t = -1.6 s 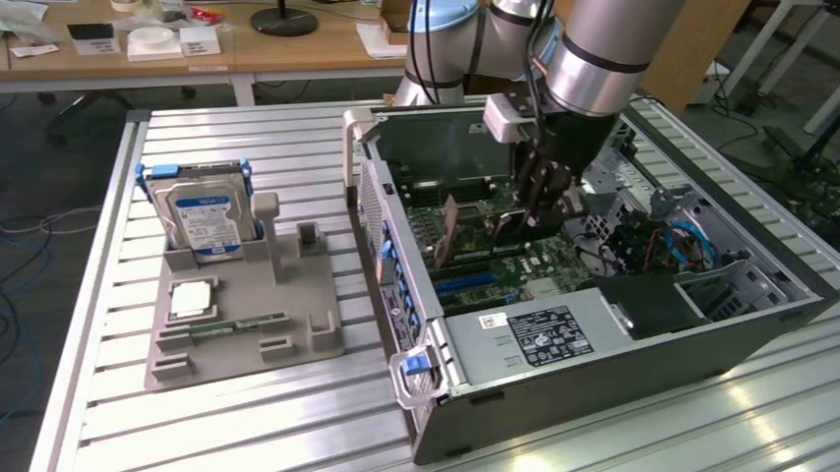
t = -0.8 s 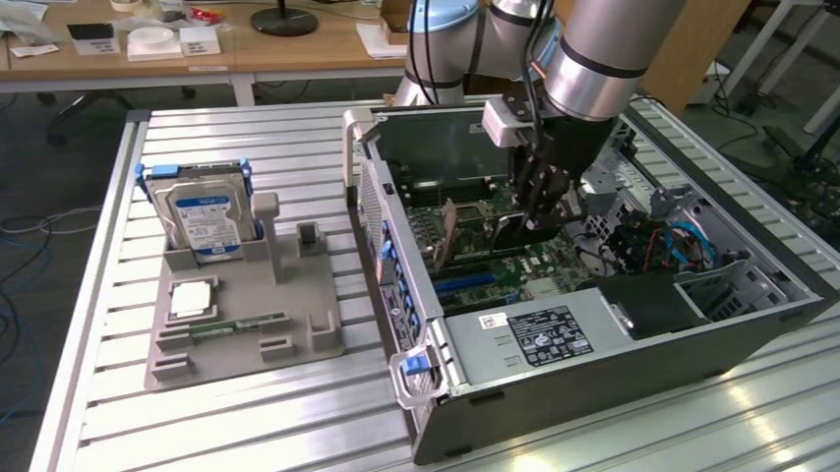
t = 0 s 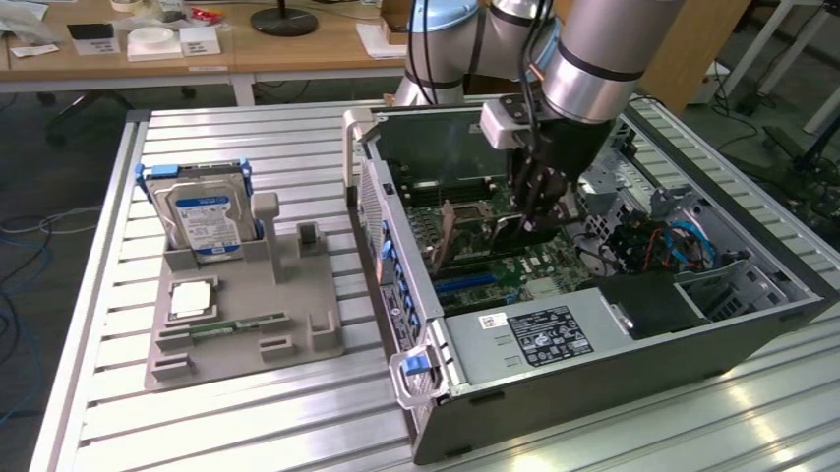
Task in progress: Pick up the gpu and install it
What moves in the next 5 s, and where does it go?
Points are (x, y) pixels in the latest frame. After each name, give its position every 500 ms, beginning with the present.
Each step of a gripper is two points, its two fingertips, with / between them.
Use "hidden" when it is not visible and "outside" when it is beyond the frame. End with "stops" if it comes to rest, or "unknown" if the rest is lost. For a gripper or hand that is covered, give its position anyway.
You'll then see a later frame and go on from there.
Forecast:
gripper: (514, 225)/(520, 235) (514, 225)/(520, 236) (512, 228)/(518, 239) (512, 229)/(517, 239) (511, 229)/(517, 240) (511, 230)/(517, 241) (508, 232)/(513, 243) stops

